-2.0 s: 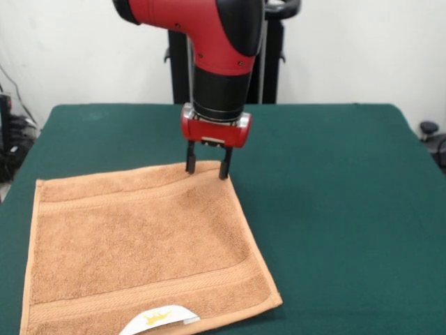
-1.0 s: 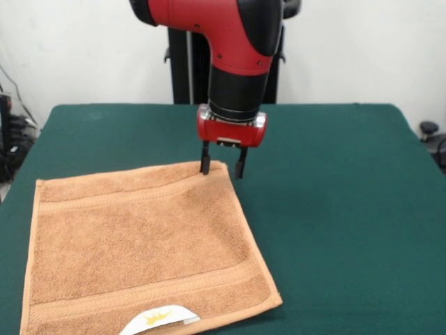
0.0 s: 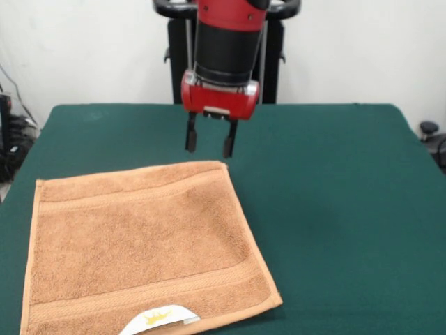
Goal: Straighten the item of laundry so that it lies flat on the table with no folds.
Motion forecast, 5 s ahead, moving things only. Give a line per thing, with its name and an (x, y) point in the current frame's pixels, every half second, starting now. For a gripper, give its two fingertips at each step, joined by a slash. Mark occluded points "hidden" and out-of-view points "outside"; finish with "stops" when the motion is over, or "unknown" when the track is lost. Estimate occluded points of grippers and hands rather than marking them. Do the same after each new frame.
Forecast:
gripper: (225, 157)/(198, 152) (215, 148)/(188, 143) (205, 149)/(179, 144) (205, 152)/(179, 147) (206, 160)/(181, 155) (208, 167)/(183, 163) (213, 178)/(190, 174) (213, 185)/(190, 182) (213, 185)/(190, 182) (201, 184)/(177, 181) (132, 166)/(106, 160)

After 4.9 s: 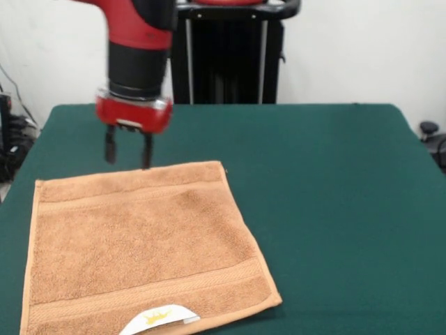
gripper: (144, 170)/(119, 165) (116, 159)/(89, 153) (133, 164)/(105, 159) (140, 165)/(111, 161) (146, 166)/(116, 162) (153, 167)/(123, 164) (164, 168)/(134, 165) (167, 167)/(137, 164) (164, 164)/(133, 160) (164, 164)/(133, 160) (122, 158)/(92, 153)

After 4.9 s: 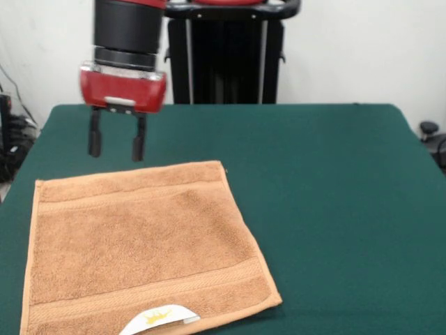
gripper: (140, 163)/(110, 159) (49, 109)/(20, 104) (48, 99)/(18, 90) (88, 122)/(59, 114) (81, 123)/(53, 115) (72, 122)/(45, 114) (68, 121)/(41, 112) stops

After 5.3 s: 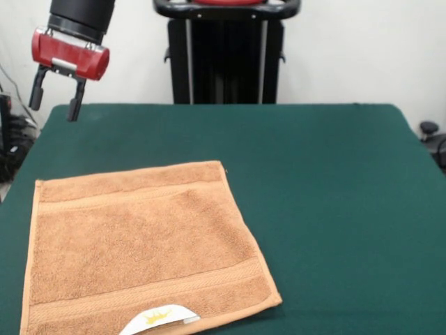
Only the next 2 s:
gripper: (69, 121)/(42, 112) (51, 98)/(22, 91) outside (23, 47)/outside (68, 59)/(34, 57)

